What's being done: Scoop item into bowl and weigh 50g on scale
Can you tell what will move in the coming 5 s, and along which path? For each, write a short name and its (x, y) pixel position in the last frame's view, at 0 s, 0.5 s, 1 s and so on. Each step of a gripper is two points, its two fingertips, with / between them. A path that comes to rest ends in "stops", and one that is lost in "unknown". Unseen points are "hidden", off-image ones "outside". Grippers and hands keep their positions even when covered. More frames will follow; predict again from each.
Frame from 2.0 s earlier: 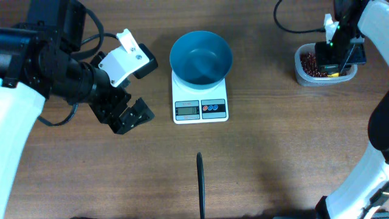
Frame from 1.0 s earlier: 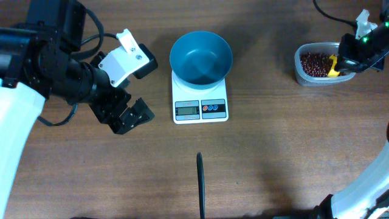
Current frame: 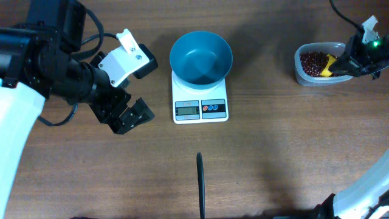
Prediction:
yellow measuring scoop: (335, 67) (334, 68) (332, 69) (330, 70) (329, 71) (328, 71) (335, 70) (342, 68) (347, 67) (344, 64) (341, 61)
portion of red beans: (317, 64) (315, 63) (314, 63) (313, 63) (313, 63) (314, 62) (322, 59) (331, 57) (337, 54) (334, 51) (332, 48)
robot's right gripper: (330, 70)/(330, 70) (330, 72)/(330, 72) (322, 72)/(323, 72) (323, 74)/(323, 74) (327, 75)/(327, 75) (325, 81)/(325, 81) (333, 76)/(333, 76) (338, 73)/(338, 73) (349, 75)/(349, 75) stops

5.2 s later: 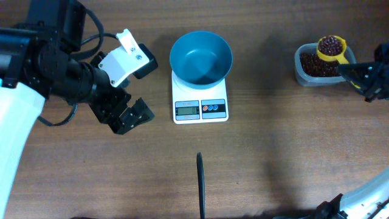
yellow measuring scoop: (340, 60) (302, 49) (258, 55) (243, 52) (235, 48) (232, 51) (230, 50) (224, 55) (222, 53) (224, 49) (221, 52)
portion of red beans: (331, 46) (290, 36) (244, 46) (229, 42) (221, 39) (219, 45) (217, 45) (208, 56) (203, 64) (203, 64) (202, 67)
robot's right gripper: (339, 67)/(339, 67) (300, 57)/(300, 57) (258, 66)/(258, 66) (247, 61)/(247, 61) (237, 59)/(237, 59) (236, 61)/(236, 61) (237, 56)/(237, 56) (228, 63)/(228, 63) (228, 58)/(228, 58) (224, 60)/(224, 60) (225, 62)/(226, 62)

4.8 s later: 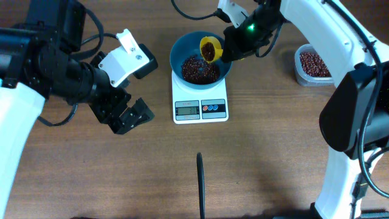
yellow measuring scoop: (221, 52) (222, 52) (222, 52) (220, 51) (219, 51) (219, 52) (220, 51) (222, 49) (221, 47) (220, 45) (233, 42)
robot's right gripper: (224, 60)/(224, 60) (224, 58)/(224, 58) (223, 60)/(223, 60) (214, 63)/(214, 63) (219, 57)/(219, 58) (219, 57)/(220, 57) (223, 59)/(224, 59) (222, 54)/(222, 54) (225, 55)/(225, 55) (222, 52)/(222, 52) (219, 42)/(219, 42)

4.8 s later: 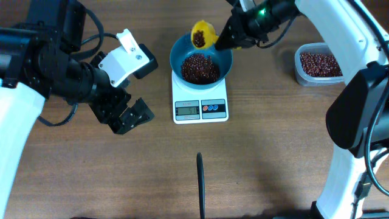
yellow measuring scoop: (215, 40) (268, 47) (321, 55) (330, 54) (288, 41) (247, 28) (223, 31) (214, 44) stops
robot's right gripper: (216, 46)/(217, 46) (243, 32)/(243, 32) (342, 57)/(342, 57) (344, 62)/(345, 62) (330, 50)/(330, 50) (260, 25)/(261, 25) (222, 43)/(222, 43) (223, 55)/(223, 55) (222, 56)/(222, 56) (222, 56)/(222, 56) (223, 53)/(223, 53)

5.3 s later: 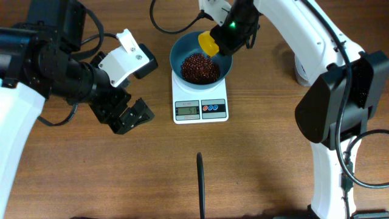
yellow measuring scoop: (215, 43) (212, 43) (212, 44) (213, 45) (211, 50) (206, 58) (198, 67) (210, 56) (213, 25) (307, 4) (340, 27)
robot's right gripper: (222, 52)/(222, 52) (218, 52)/(218, 52) (218, 55)/(218, 55) (220, 55)/(220, 54) (220, 64)/(220, 63) (213, 69)/(214, 69) (204, 77)/(204, 77) (216, 62)/(216, 62) (217, 32)/(217, 32) (306, 8)/(306, 8) (342, 32)/(342, 33)

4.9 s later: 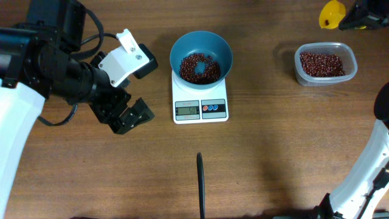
yellow measuring scoop: (342, 19) (335, 61) hidden hidden hidden hidden hidden (303, 128) (316, 135) (321, 138) (321, 139)
robot's right gripper: (342, 26)/(342, 27) (337, 67)/(337, 67) (339, 67)/(339, 67) (338, 57)/(339, 57) outside (323, 50)/(323, 50) (319, 114)/(319, 114) (290, 135)/(290, 136) (297, 127)/(310, 148) (344, 111)/(358, 144) (367, 59)/(381, 92)

